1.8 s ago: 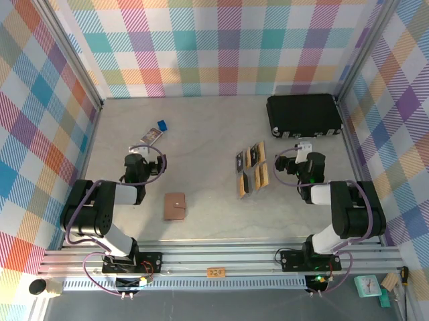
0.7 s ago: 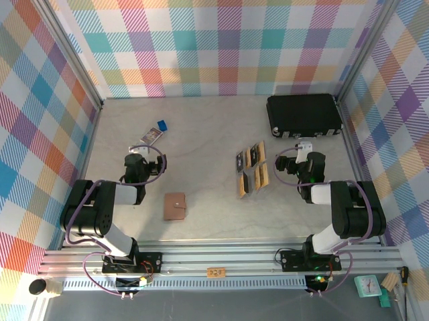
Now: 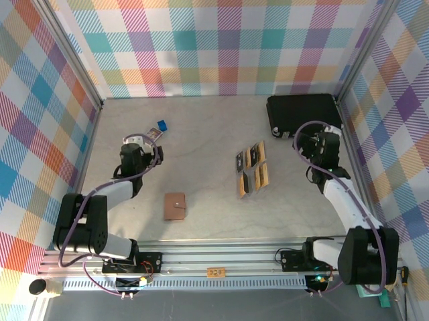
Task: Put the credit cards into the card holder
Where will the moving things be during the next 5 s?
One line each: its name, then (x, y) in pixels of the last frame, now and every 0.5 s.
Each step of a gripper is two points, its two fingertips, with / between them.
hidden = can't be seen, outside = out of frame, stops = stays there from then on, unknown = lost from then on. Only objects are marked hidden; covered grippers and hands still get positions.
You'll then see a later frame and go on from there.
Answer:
robot's left gripper: (133, 151)/(156, 148) (135, 135)/(158, 128) (149, 159)/(172, 152) (142, 164)/(165, 155) (142, 164)/(165, 155) (143, 165)/(166, 157) (145, 167)/(167, 158) (150, 189)/(171, 178) (157, 200)/(175, 188) (162, 200)/(178, 188) (163, 202)/(179, 190)
robot's right gripper: (302, 137)/(324, 148) (290, 141)/(310, 151) (233, 169)/(252, 168) (208, 185)/(228, 180) (219, 183)/(240, 179) (230, 177)/(252, 174) (218, 184)/(239, 180) (196, 195)/(214, 191) (184, 209)/(198, 209) (181, 215)/(191, 215) (179, 215)/(188, 216)

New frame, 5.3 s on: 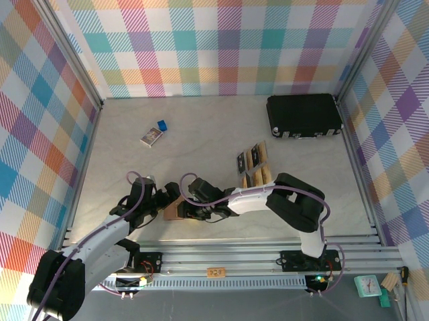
brown leather card holder: (175, 206) (174, 206) (176, 206) (196, 175) (195, 159) (195, 154) (194, 154) (195, 154) (194, 156) (196, 160) (195, 162)
robot's left gripper: (163, 203)/(179, 190) (164, 202)/(179, 190) (164, 201)/(180, 188) (164, 165)/(180, 151) (178, 152)/(190, 140) (187, 137)/(191, 128) (190, 139)/(192, 132) (194, 140)/(195, 135) (195, 138)/(195, 137) (195, 142)/(196, 141) (191, 145)/(192, 144)
robot's right gripper: (178, 215)/(186, 216) (175, 215)/(180, 216) (180, 214)/(181, 214) (197, 185)/(198, 185) (203, 166)/(203, 166) (201, 165)/(201, 166) (201, 165)/(201, 165) (201, 164)/(202, 164) (201, 163)/(207, 165) (204, 161)/(220, 161) (195, 161)/(212, 158)

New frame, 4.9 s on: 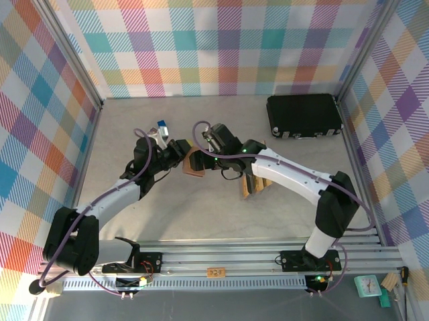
brown leather card holder: (195, 162) (194, 164) (193, 157) (191, 149) (191, 148) (191, 148) (191, 148) (191, 149) (191, 149) (192, 150) (195, 154)
robot's left gripper: (192, 145)/(192, 144) (191, 147)/(192, 146) (187, 139)/(187, 138) (187, 132)/(187, 131) (186, 133)/(186, 132) (187, 132)/(187, 132) (187, 133)/(187, 132) (188, 134)/(188, 133) (188, 134)/(188, 133) (188, 132)/(188, 132) (189, 136)/(189, 135)
robot's right gripper: (194, 162)/(212, 159) (219, 162)/(235, 160) (215, 156)/(227, 157) (206, 162)/(215, 165) (202, 161)/(210, 164) (201, 158)/(208, 161) (202, 156)/(208, 159) (202, 155)/(209, 158) (200, 152)/(205, 156) (199, 153)/(202, 156) (199, 153)/(199, 153)

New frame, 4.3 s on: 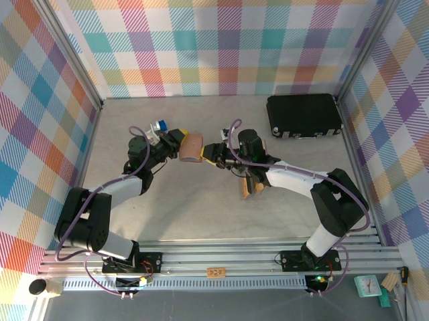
brown leather card holder: (191, 148) (194, 152) (197, 156) (200, 161) (203, 170) (204, 171) (200, 177) (200, 184) (201, 184) (199, 185) (195, 186)
robot's left gripper: (188, 133)/(188, 132) (189, 134)/(189, 134) (186, 145)/(189, 137) (179, 153)/(192, 147) (182, 161)/(196, 157) (182, 163)/(199, 159) (176, 174)/(188, 171) (173, 181)/(179, 180) (172, 174)/(182, 172) (187, 166)/(196, 161) (186, 183)/(193, 180)
robot's right gripper: (199, 154)/(202, 157) (198, 152)/(199, 153) (200, 155)/(200, 155) (207, 163)/(208, 163) (207, 171)/(208, 171) (209, 173)/(209, 173) (210, 173)/(210, 173) (211, 185)/(212, 185) (211, 186)/(211, 186) stops

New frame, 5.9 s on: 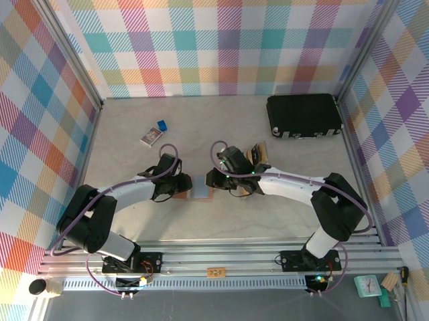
robot's right gripper: (207, 181)/(210, 182) (206, 184)/(207, 184) (210, 185)/(213, 185) (201, 173)/(207, 174) (200, 180)/(206, 181) (200, 181)/(205, 182) (200, 181)/(205, 182) (197, 181)/(201, 182) (197, 181)/(202, 182) (196, 175)/(201, 175) (195, 180)/(200, 180)

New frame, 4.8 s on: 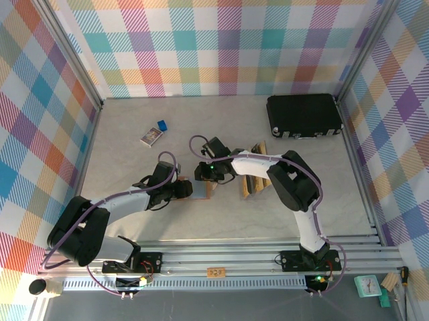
robot's left gripper: (181, 190)/(190, 188) (180, 190)/(190, 189) (181, 189)/(188, 189) (181, 189)/(188, 188) (181, 189)/(188, 188) (181, 189)/(188, 188) (180, 189)/(188, 188) (165, 181)/(187, 179) (158, 181)/(180, 177) (163, 177)/(185, 172) (167, 180)/(189, 176)
robot's right gripper: (196, 178)/(202, 179) (194, 180)/(199, 180) (192, 179)/(199, 180) (194, 178)/(204, 180) (193, 180)/(202, 182) (192, 181)/(200, 183) (188, 179)/(197, 181) (183, 175)/(191, 178) (168, 176)/(176, 179) (181, 173)/(190, 175) (205, 175)/(216, 174)

